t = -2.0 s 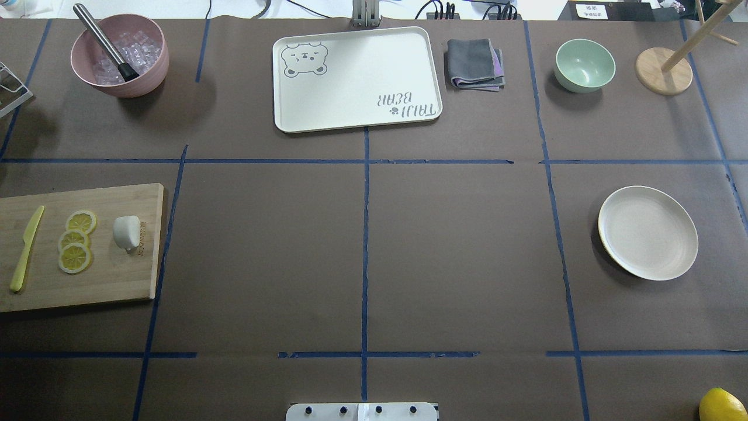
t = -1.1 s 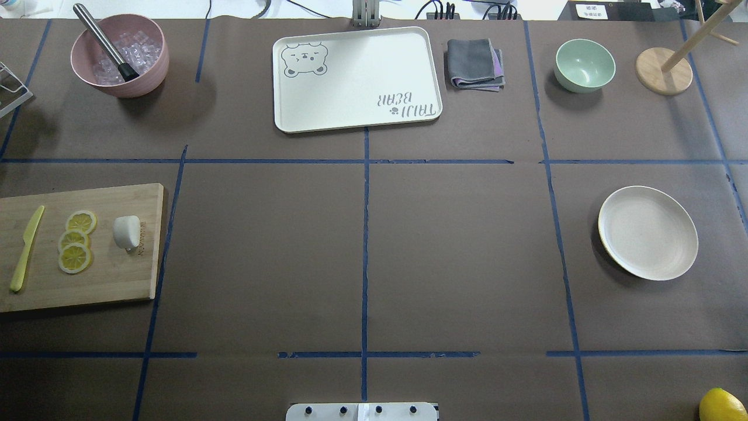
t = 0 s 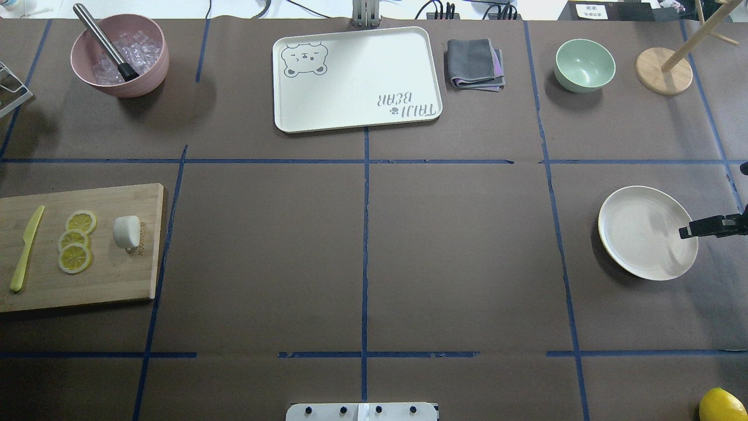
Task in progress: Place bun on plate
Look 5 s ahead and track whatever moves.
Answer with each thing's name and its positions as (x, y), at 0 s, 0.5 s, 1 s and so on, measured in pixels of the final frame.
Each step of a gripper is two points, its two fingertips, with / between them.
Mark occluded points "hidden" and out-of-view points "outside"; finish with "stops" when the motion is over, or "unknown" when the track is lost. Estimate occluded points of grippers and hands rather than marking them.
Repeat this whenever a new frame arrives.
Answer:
round cream plate: (647, 233) (647, 233) (646, 244) (594, 226) (482, 194) (431, 211) (380, 228) (354, 236) stops
robot's right gripper: (680, 233)/(713, 232) (679, 239)/(695, 238) (683, 238)/(685, 238) (644, 220)/(645, 220) (526, 194)/(527, 194) (418, 206)/(420, 206) (399, 235)/(400, 235) (399, 238)/(406, 239) (409, 213)/(447, 220) (532, 190)/(575, 189) (717, 195)/outside

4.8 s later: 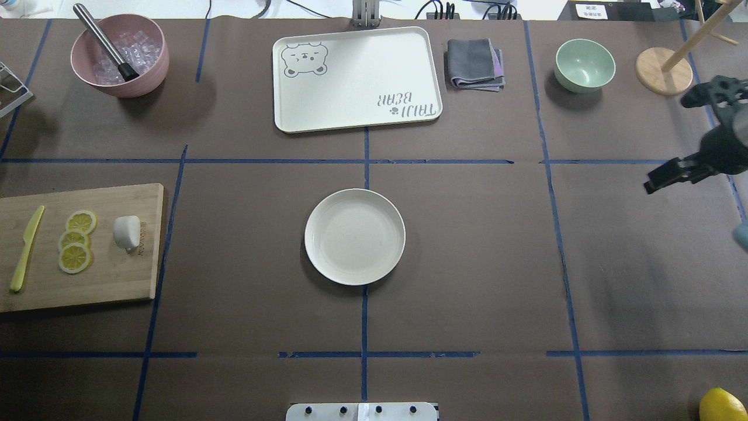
small white bun: (126, 232) (126, 232) (126, 232) (126, 232) (126, 232) (126, 231) (128, 230) (158, 218) (253, 197) (356, 206) hidden
robot's left gripper: outside outside outside (25, 186)/(68, 192) (92, 228)/(135, 228) (109, 241)/(150, 241) (128, 244)/(141, 244) (154, 230)/(159, 230) (252, 210)/(257, 210) (349, 219)/(356, 219) (351, 231)/(365, 232)
robot's right gripper: (648, 190)/(689, 180) outside outside outside stops

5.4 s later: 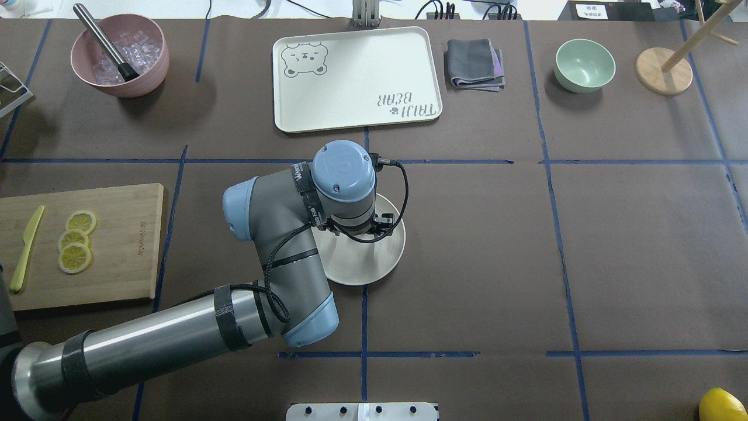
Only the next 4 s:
robot's left gripper: (341, 232)/(373, 234) (312, 216)/(357, 220) (167, 175)/(211, 188) outside/(20, 151) outside outside stops

